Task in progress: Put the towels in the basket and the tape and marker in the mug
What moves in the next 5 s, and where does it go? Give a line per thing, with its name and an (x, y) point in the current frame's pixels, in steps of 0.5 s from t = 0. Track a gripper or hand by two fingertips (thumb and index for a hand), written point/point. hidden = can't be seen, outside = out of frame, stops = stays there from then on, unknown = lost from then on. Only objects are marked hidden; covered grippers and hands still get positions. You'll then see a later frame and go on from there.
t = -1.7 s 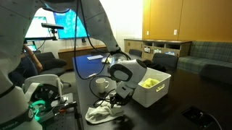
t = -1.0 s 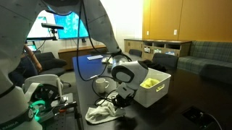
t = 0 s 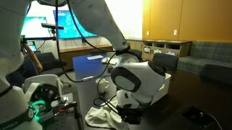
white towel: (108, 114) (110, 116) (116, 117) (130, 108) (142, 97) (139, 81) (138, 57) (139, 42) (139, 49) (139, 74) (139, 82)
human hand on the left: (25, 39)/(24, 36) (22, 38)/(21, 35) outside outside outside outside (23, 6)/(25, 4) (36, 11)/(39, 10) (37, 19)/(40, 19) (31, 26)/(34, 27) outside
gripper: (122, 122)/(122, 123) (128, 126)/(128, 127) (138, 118)/(138, 119) (145, 86)/(146, 86) (143, 55)/(144, 55) (139, 33)/(140, 33) (140, 12)/(140, 12) (140, 1)/(141, 0) (142, 6)/(142, 6) (130, 24)/(132, 23) (127, 35)/(131, 33)

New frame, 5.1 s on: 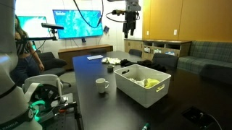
human hand on the right: (40, 69)/(42, 72) (38, 71)/(40, 73) (37, 72)/(39, 74) (34, 73)/(36, 75) (29, 75)/(32, 77) (29, 75)/(32, 77) (28, 75)/(30, 77) stops
gripper: (127, 39)/(132, 36) (127, 54)/(134, 51) (122, 76)/(131, 70) (120, 86)/(128, 77) (124, 105)/(129, 92) (136, 124)/(133, 110) (146, 125)/(136, 112) outside/(134, 122) outside/(129, 122) outside/(127, 122) outside/(128, 121)

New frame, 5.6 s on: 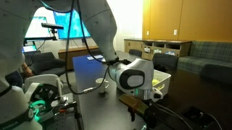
gripper: outside/(133, 122) outside/(135, 125) outside/(137, 129) outside/(139, 129) outside/(140, 129) outside/(140, 129) outside outside outside outside (146, 114)/(144, 114)

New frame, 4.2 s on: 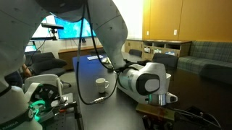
gripper: outside (153, 126)/(150, 125) (144, 110)/(142, 110) (146, 118)/(141, 115) outside/(140, 123) outside/(148, 128) outside outside outside outside outside

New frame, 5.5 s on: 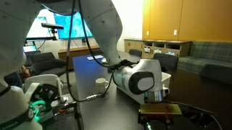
gripper: outside (162, 129)/(144, 129) (160, 129)/(142, 129) outside outside outside outside outside (149, 129)/(147, 129) (153, 127)/(148, 127) (156, 125)/(141, 124)

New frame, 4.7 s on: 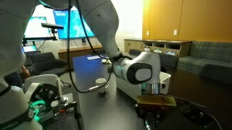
green-capped marker: (148, 127) (148, 127) (148, 127) (148, 127) (148, 127) (150, 127) (152, 127) (149, 119) (144, 106) (139, 93) (121, 83)
human hand on the right: (24, 76)/(27, 78) (24, 76)/(27, 78) (24, 76)/(27, 78) (24, 76)/(27, 78) (24, 76)/(27, 78) (24, 76)/(27, 78) (24, 76)/(27, 78) (24, 75)/(27, 77) (23, 74)/(26, 75) (21, 73)/(25, 74) (21, 73)/(25, 74)
gripper: (154, 126)/(146, 125) (157, 126)/(139, 124) (154, 128)/(137, 126) (156, 129)/(139, 127) (157, 129)/(141, 128) outside outside outside (156, 115)/(152, 115) (143, 94)/(139, 94) (120, 81)/(117, 81)

